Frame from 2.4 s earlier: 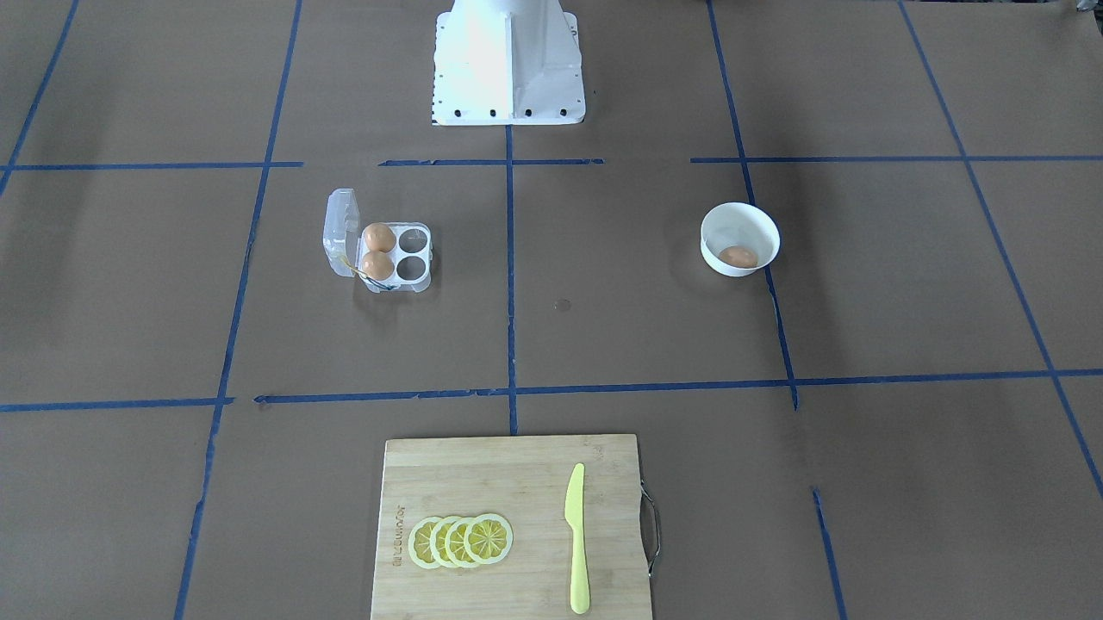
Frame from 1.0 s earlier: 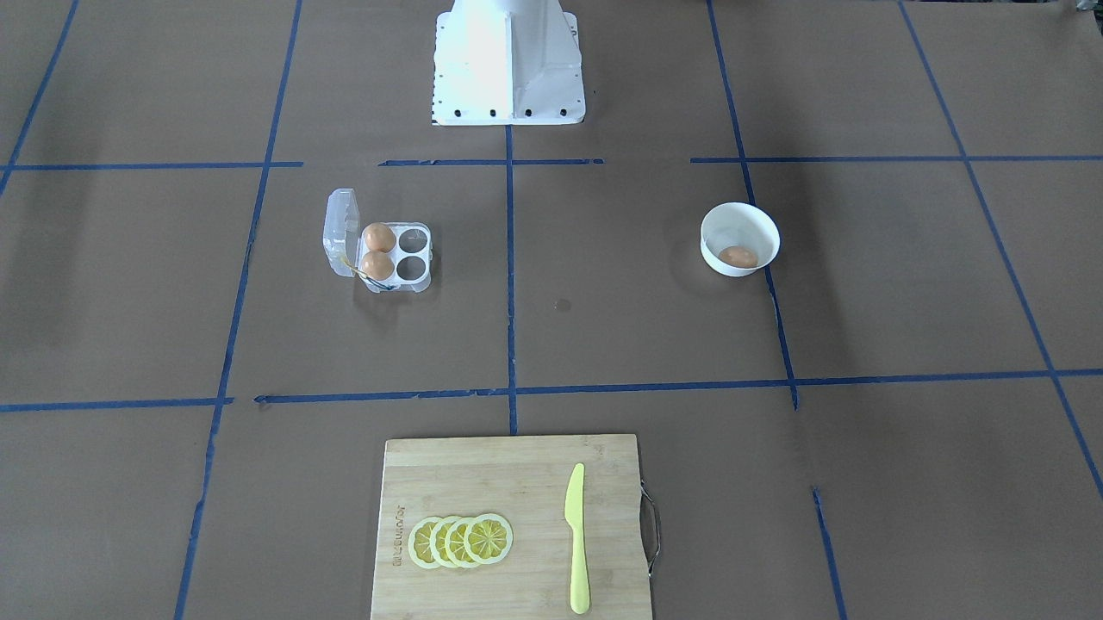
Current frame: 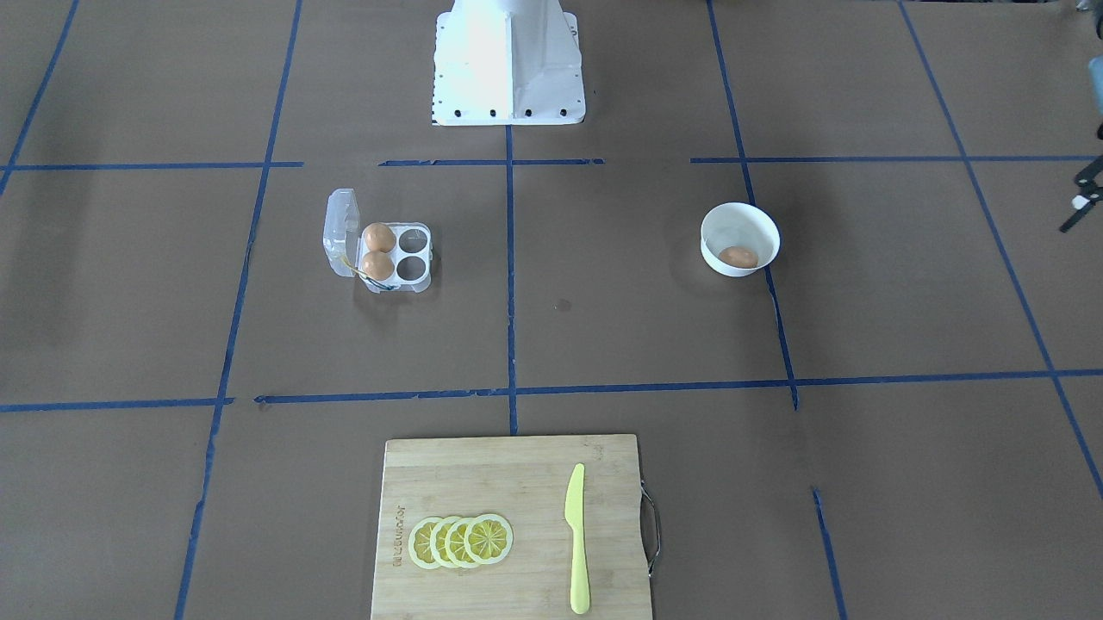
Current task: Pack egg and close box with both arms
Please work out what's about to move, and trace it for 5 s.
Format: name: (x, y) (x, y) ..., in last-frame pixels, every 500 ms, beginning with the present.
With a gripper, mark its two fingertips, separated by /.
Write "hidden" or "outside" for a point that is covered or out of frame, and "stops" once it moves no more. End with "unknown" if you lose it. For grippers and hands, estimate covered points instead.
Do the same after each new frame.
robot's left gripper: outside/(1057, 236) (931, 273)/(879, 218) (782, 263)/(744, 219) (755, 264)/(727, 226) (743, 262)/(718, 227) (741, 264)/(717, 230) (743, 267)/(720, 234) (742, 268)/(720, 236) (734, 266)/(714, 236) stops

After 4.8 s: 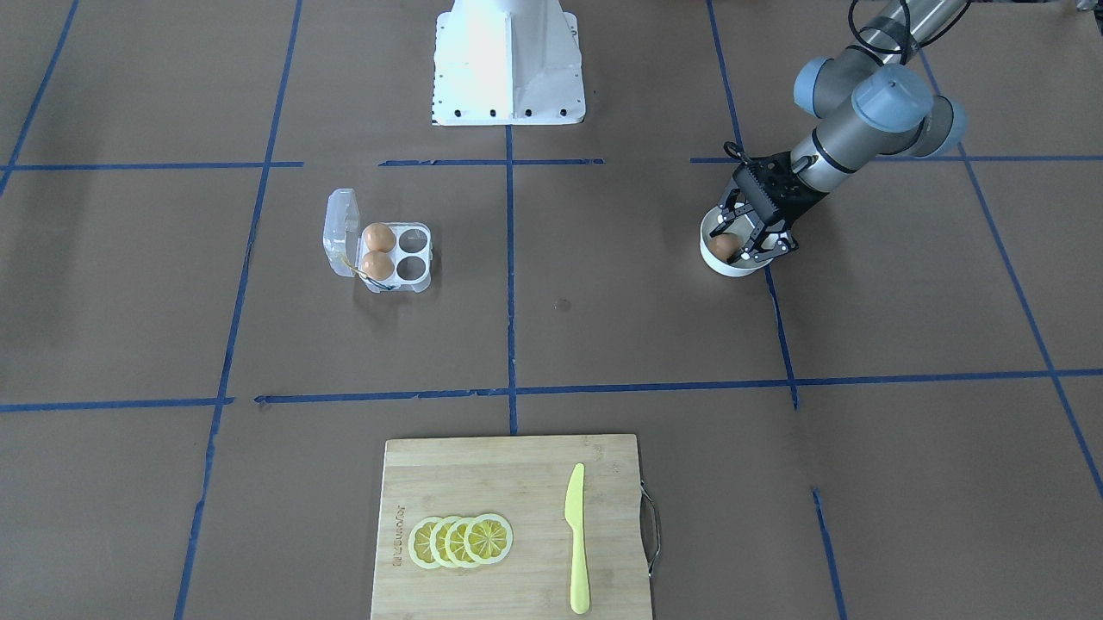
brown egg: (724, 246) (722, 240) (715, 233) (644, 227) (552, 222) (460, 217) (424, 221) (413, 230) (403, 238) stops
robot's left gripper: (729, 263)/(713, 238) (728, 254)/(713, 231) (730, 250)/(715, 224) (652, 247)/(639, 218) (529, 230)/(517, 200) (444, 228)/(432, 202) (412, 243)/(399, 218) (403, 246)/(390, 221) (410, 252)/(391, 216) (418, 257)/(392, 208) (429, 273)/(402, 222)

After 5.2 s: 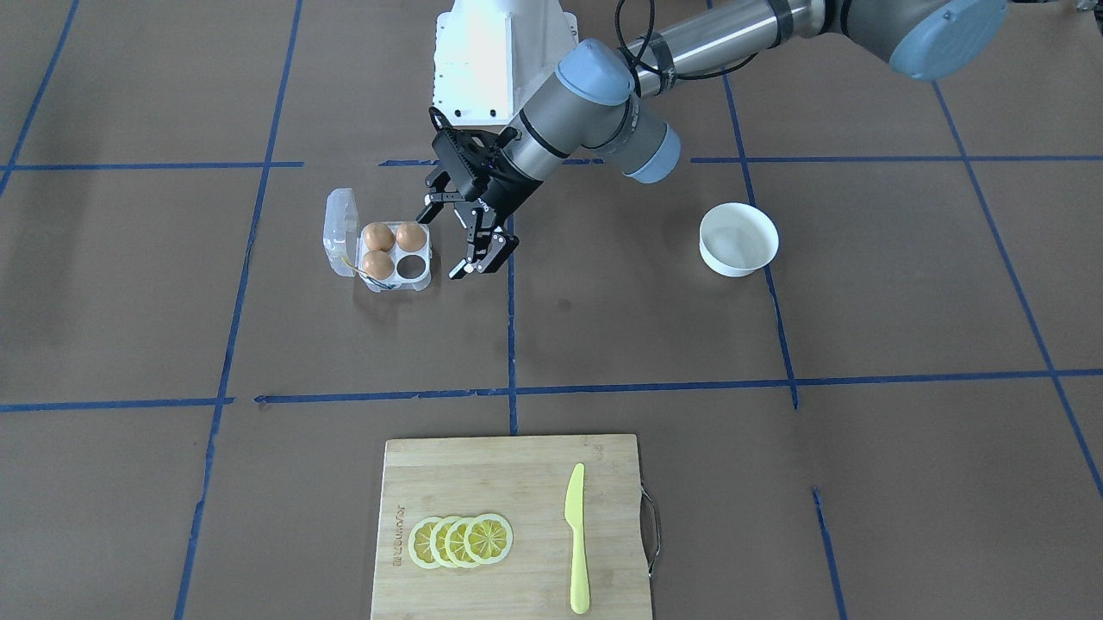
robot's left gripper: (448, 280)/(419, 228) (590, 299)/(545, 249) (888, 347)/(807, 297) outside/(1086, 311) outside outside outside outside stops
robot's right gripper: outside outside outside outside outside outside outside (86, 243)/(86, 243) (272, 251)/(272, 251) (369, 241)/(369, 241) (339, 260)/(339, 260)

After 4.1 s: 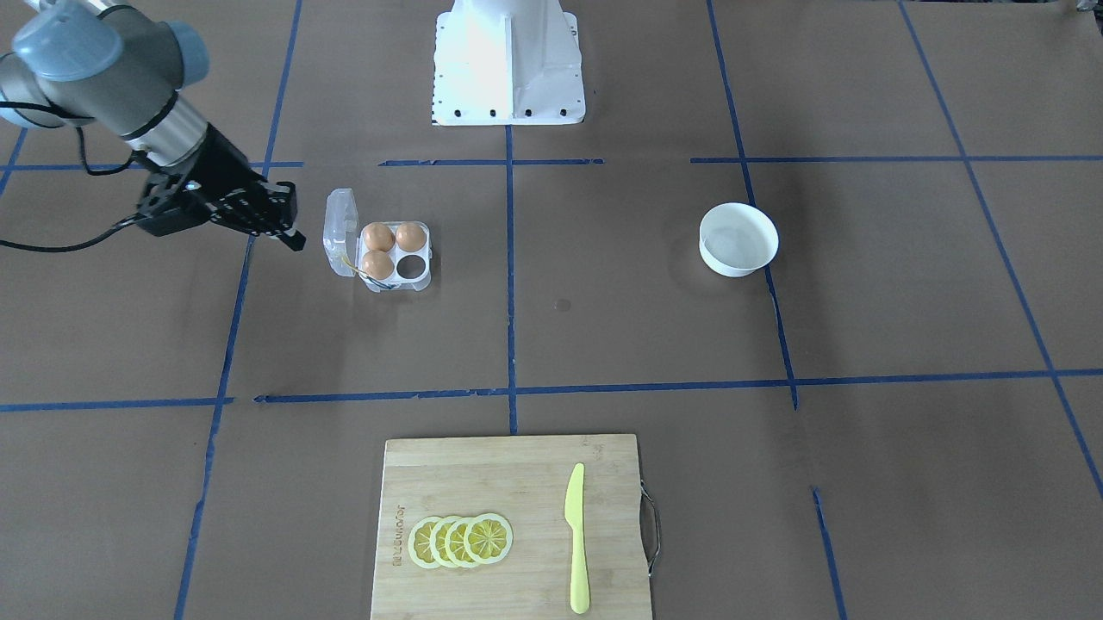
robot's right gripper: (293, 250)/(293, 250) (370, 241)/(370, 241) (330, 264)/(330, 264) (217, 289)/(203, 291) (37, 279)/outside outside outside stops

